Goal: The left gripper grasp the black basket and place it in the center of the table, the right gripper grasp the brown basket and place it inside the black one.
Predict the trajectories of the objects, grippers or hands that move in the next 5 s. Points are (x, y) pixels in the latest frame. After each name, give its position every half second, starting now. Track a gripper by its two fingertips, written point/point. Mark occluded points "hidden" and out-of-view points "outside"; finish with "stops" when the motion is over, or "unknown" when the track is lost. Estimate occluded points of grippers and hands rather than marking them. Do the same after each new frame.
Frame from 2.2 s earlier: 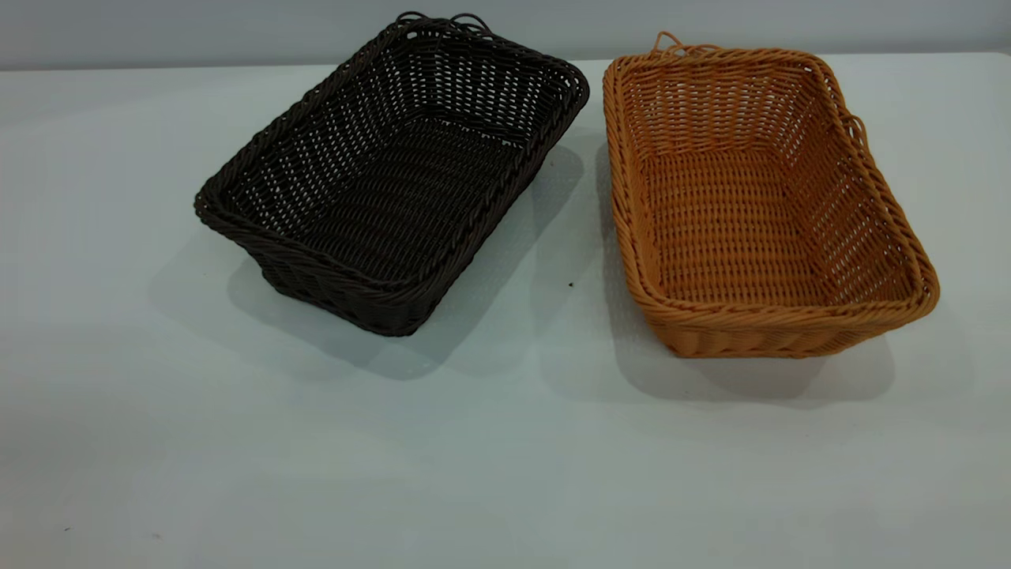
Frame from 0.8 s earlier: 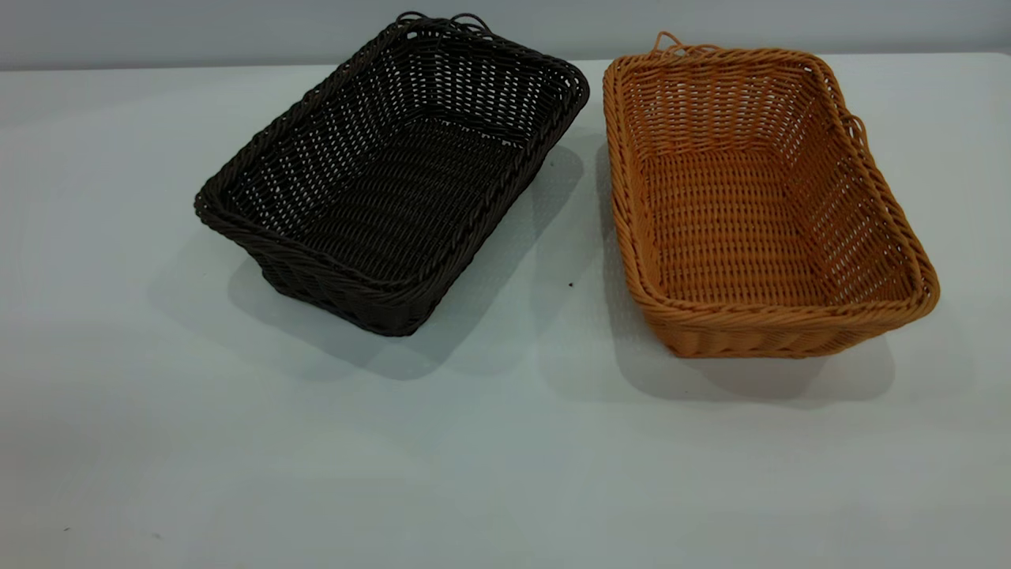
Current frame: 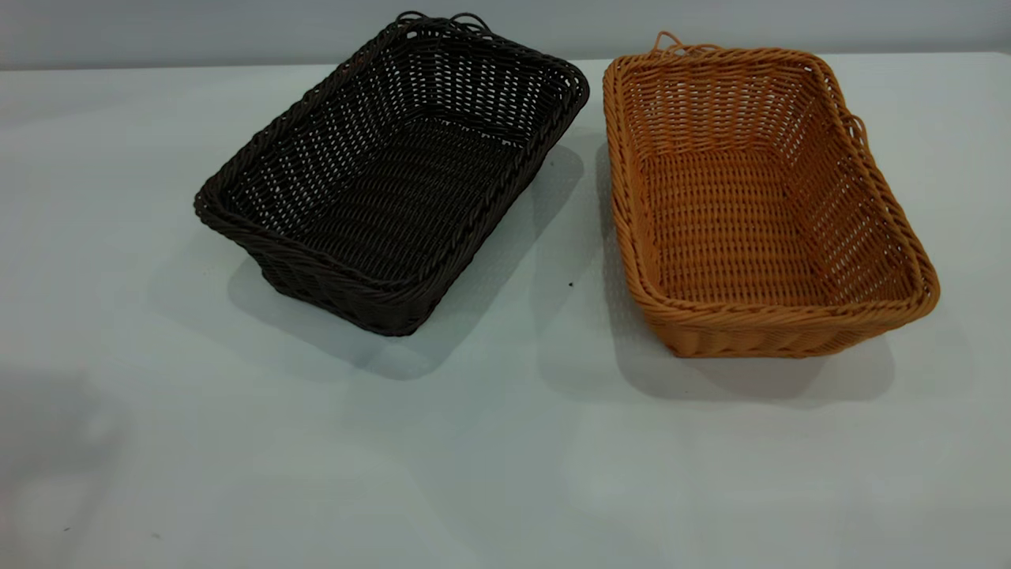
black wicker basket: (393, 177) (393, 177) (393, 177) (391, 176) (364, 126) (352, 60) (349, 59) (412, 139) (481, 225) (523, 281) (521, 282)
brown wicker basket: (757, 202) (757, 202) (757, 202) (757, 202) (757, 202) (757, 202) (718, 175) (773, 112) (836, 45) (863, 6) (722, 78)
robot's left gripper: outside outside (226, 79)/(275, 93) (285, 137)/(323, 148) (292, 72)/(298, 74) outside outside (344, 31)/(346, 37) (505, 165)/(504, 173) (510, 101)/(517, 144) outside
robot's right gripper: outside outside outside outside (856, 171)/(929, 250) (732, 267)/(777, 350) (743, 288)/(759, 313) (919, 93)/(922, 101) (962, 33)/(964, 41) (947, 14)/(948, 23) (813, 112)/(817, 122)

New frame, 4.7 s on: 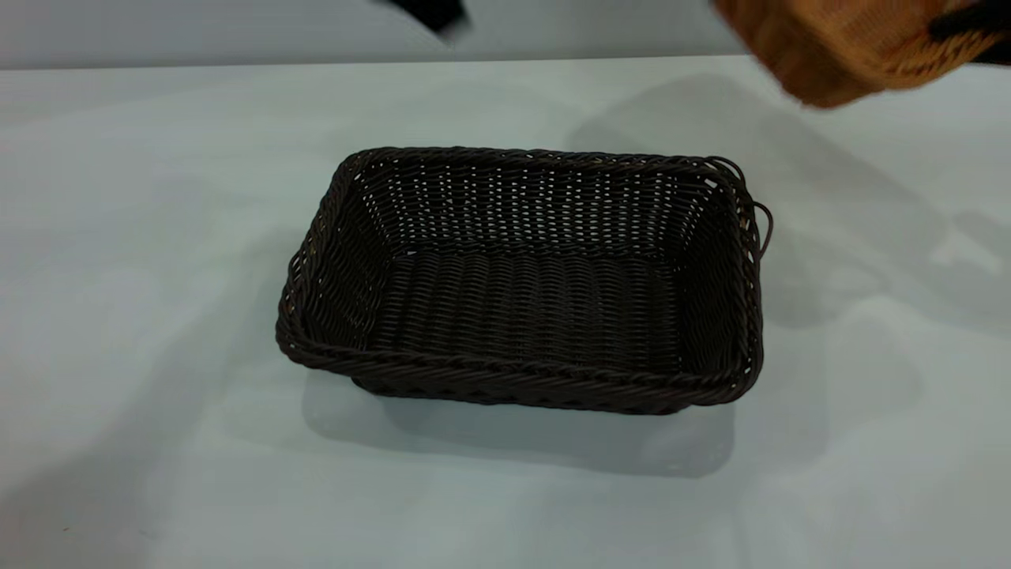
brown wicker basket: (850, 10) (650, 116) (484, 208) (500, 221) (516, 234) (526, 242) stops
robot's left gripper: outside/(454, 25) outside outside outside outside outside outside stops
robot's right gripper: (931, 36)/(932, 46) (749, 149)/(754, 158) (700, 252)/(708, 258) (736, 262)/(745, 267) (709, 243)/(770, 275) outside outside stops

